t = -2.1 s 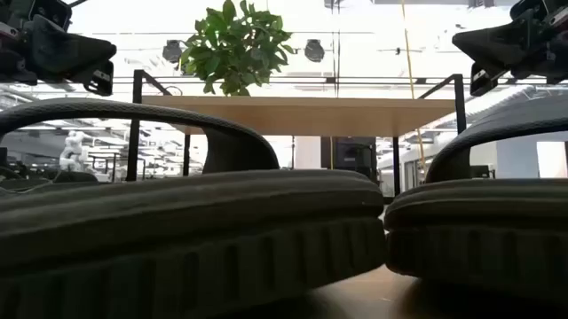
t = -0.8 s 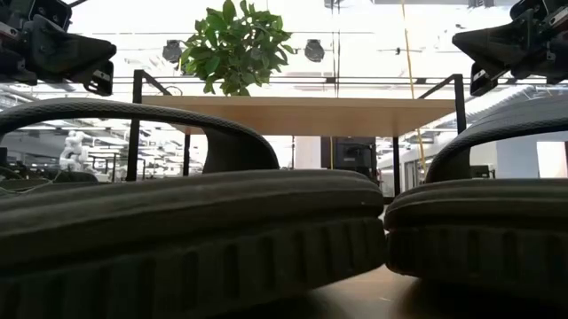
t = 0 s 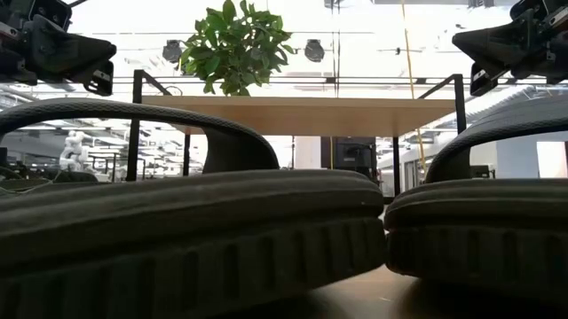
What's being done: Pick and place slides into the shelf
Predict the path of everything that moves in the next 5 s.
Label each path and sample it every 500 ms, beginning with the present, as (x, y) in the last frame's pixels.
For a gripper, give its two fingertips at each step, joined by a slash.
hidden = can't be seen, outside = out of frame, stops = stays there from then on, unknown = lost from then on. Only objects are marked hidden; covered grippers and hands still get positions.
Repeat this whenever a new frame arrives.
robot's left gripper: (114, 49)/(109, 47) (114, 49)/(109, 47) (114, 49)/(109, 47) (114, 49)/(109, 47) (114, 49)/(109, 47) (114, 49)/(109, 47) (114, 49)/(109, 47) (114, 50)/(109, 48) (114, 30)/(109, 27) (118, 32)/(115, 30) (119, 42)/(116, 40)
robot's right gripper: (457, 55)/(457, 55) (457, 55)/(457, 55) (457, 55)/(457, 55) (457, 55)/(457, 55) (457, 55)/(457, 55) (457, 55)/(457, 55) (457, 55)/(457, 55) (455, 56)/(455, 56) (455, 52)/(455, 52) (472, 9)/(471, 11) outside

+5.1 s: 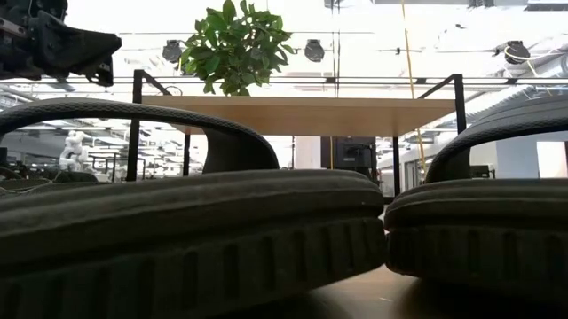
robot's right gripper: outside outside outside outside/(521, 46) outside/(541, 87) outside/(531, 126) outside/(561, 158) outside outside/(560, 112) outside outside

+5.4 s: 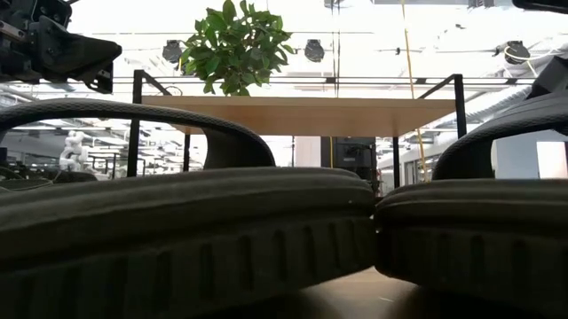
black slide sandal: (495, 214) (494, 212) (494, 210) (505, 124) (519, 18) (467, 9) (420, 13) (391, 57) (377, 71) stops
robot's left gripper: (119, 50)/(116, 47) (119, 50)/(116, 47) (119, 50)/(116, 47) (120, 50)/(116, 48) (123, 52)/(120, 50) (125, 58)/(122, 56) (127, 63)/(124, 61) (133, 71)/(131, 70) (133, 79)/(130, 78) stops
robot's right gripper: outside/(561, 133) outside outside/(553, 167) outside outside outside outside (399, 47)/(399, 47) (376, 64)/(376, 64) (373, 77)/(373, 77) (373, 61)/(373, 61)

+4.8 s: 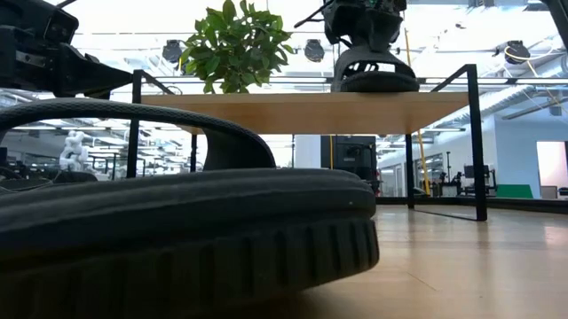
robot's left gripper: (133, 78)/(130, 78) (133, 79)/(130, 79) (132, 80)/(130, 79) (132, 80)/(130, 79) (133, 79)/(130, 79) (134, 59)/(132, 58) (133, 38)/(131, 36) (134, 43)/(131, 41) stops
robot's right gripper: (372, 62)/(372, 62) (374, 64)/(374, 65) (377, 85)/(377, 87) (372, 76)/(368, 93) outside/(370, 12) outside outside (449, 33)/(449, 33) (456, 54)/(456, 54) (452, 63)/(452, 63) (452, 70)/(452, 70)

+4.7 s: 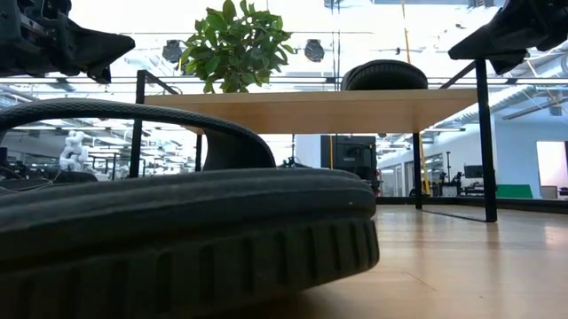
robot's left gripper: (134, 43)/(131, 41) (134, 43)/(131, 41) (134, 43)/(131, 41) (133, 43)/(131, 41) (133, 43)/(131, 41) (133, 43)/(131, 41) (133, 43)/(131, 41) (133, 41)/(130, 40) (107, 20)/(102, 18) outside outside
robot's right gripper: (453, 65)/(453, 65) (452, 60)/(452, 60) (466, 37)/(466, 37) (453, 77)/(453, 77) (459, 38)/(459, 38) outside outside outside outside stops

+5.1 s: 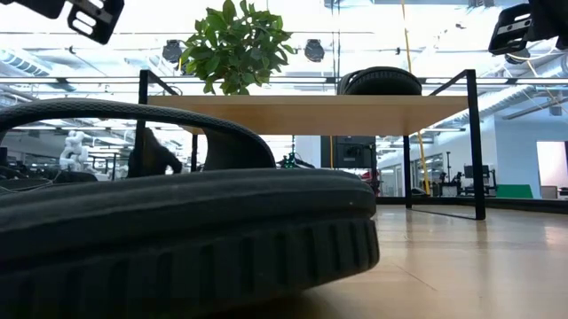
black slide sandal: (174, 219) (174, 219) (174, 219) (174, 219) (174, 219) (174, 219) (160, 200) (120, 110) (80, 7) hidden (253, 2)
robot's left gripper: outside outside (115, 30)/outside (128, 115)/(52, 32) (108, 151)/(0, 54) (121, 172)/(17, 83) (31, 123)/outside outside outside outside outside

